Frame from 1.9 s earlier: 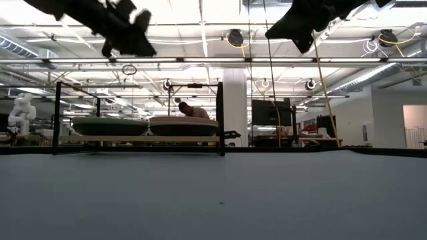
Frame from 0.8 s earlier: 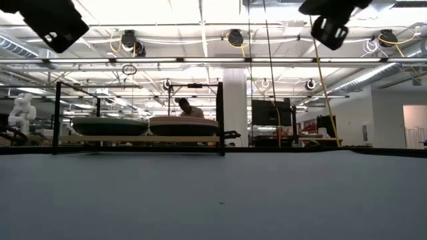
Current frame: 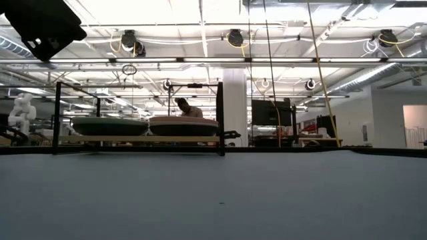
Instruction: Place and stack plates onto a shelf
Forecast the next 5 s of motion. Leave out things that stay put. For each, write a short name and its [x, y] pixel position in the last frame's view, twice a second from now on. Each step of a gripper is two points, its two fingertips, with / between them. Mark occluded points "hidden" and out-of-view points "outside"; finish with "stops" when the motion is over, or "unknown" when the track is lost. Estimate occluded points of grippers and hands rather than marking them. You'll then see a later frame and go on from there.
purple plate: hidden hidden hidden [390, 95] [282, 72] [192, 36] [173, 43] [176, 63] [181, 82] [185, 94] [188, 97]
robot's left gripper: [82, 35]/[76, 24] [83, 34]/[76, 23] [86, 34]/[80, 24] [86, 34]/[80, 24] [81, 33]/[73, 23] [85, 34]/[79, 23] [85, 34]/[79, 23] [93, 35]/[89, 25] [104, 32]/[100, 22] [111, 34]/[108, 26] [115, 36]/[113, 28]
robot's right gripper: outside outside outside outside [343, 64]/[343, 64] [218, 44]/[218, 44] [180, 50]/[180, 50] [182, 67]/[182, 67] [184, 91]/[184, 91] [190, 98]/[190, 98] [193, 101]/[193, 101]

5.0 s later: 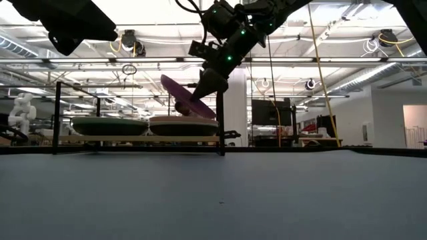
purple plate: [188, 97] [188, 98] [187, 103] [186, 118] stops
robot's left gripper: [115, 36]/[113, 28] [115, 37]/[113, 28] [115, 37]/[113, 28] [115, 37]/[113, 28] [111, 40]/[108, 32] [64, 29]/[55, 15] outside outside outside outside outside
robot's right gripper: [193, 101]/[193, 101] [194, 102]/[194, 102] [195, 106]/[195, 106] [197, 107]/[197, 105] [203, 80]/[203, 80] [246, 44]/[244, 47] [269, 15]/[267, 19] outside outside outside outside

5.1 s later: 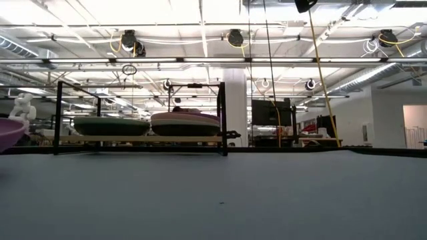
purple plate: [3, 135] [4, 143] [6, 151] [26, 139] [74, 99] [118, 67] [155, 46] [160, 33] [158, 39] [147, 65] [137, 86]
robot's left gripper: outside outside outside outside outside [96, 68]/[95, 69] [144, 47]/[143, 47] [152, 25]/[152, 25] [152, 28]/[151, 28] [142, 61]/[142, 61] [131, 88]/[131, 88]

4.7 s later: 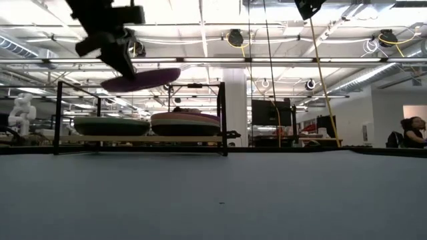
purple plate: [141, 80] [134, 89] [127, 99] [122, 106] [121, 108] [120, 111] [119, 112] [117, 113] [114, 117] [112, 122] [112, 123]
robot's left gripper: [134, 78]/[134, 78] [130, 92]/[130, 93] [127, 98]/[127, 99] [125, 100]/[125, 100] [123, 109]/[123, 109] [124, 107]/[124, 107] [122, 108]/[122, 108] [120, 108]/[120, 108] [119, 115]/[119, 116] [120, 111]/[121, 115] [139, 57]/[140, 55]

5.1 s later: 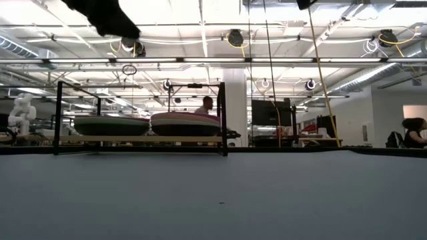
robot's left gripper: [140, 40]/[140, 36] [125, 17]/[125, 16] [114, 30]/[114, 30] [108, 65]/[108, 65] [104, 82]/[104, 82] [96, 90]/[96, 90] [100, 81]/[100, 81] [90, 44]/[90, 44] [86, 34]/[86, 34] [91, 42]/[91, 42] [95, 48]/[95, 48]
robot's right gripper: outside outside [271, 12]/[271, 12] [281, 53]/[281, 53] [302, 67]/[302, 67] [327, 58]/[327, 58] [330, 65]/[330, 65] [331, 58]/[331, 58] [330, 74]/[330, 74] [335, 86]/[335, 86] [338, 86]/[338, 86]

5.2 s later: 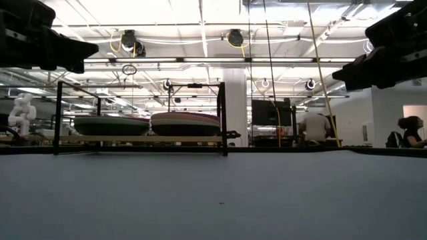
robot's right gripper: [338, 84]/[338, 84] [346, 60]/[346, 60] stops

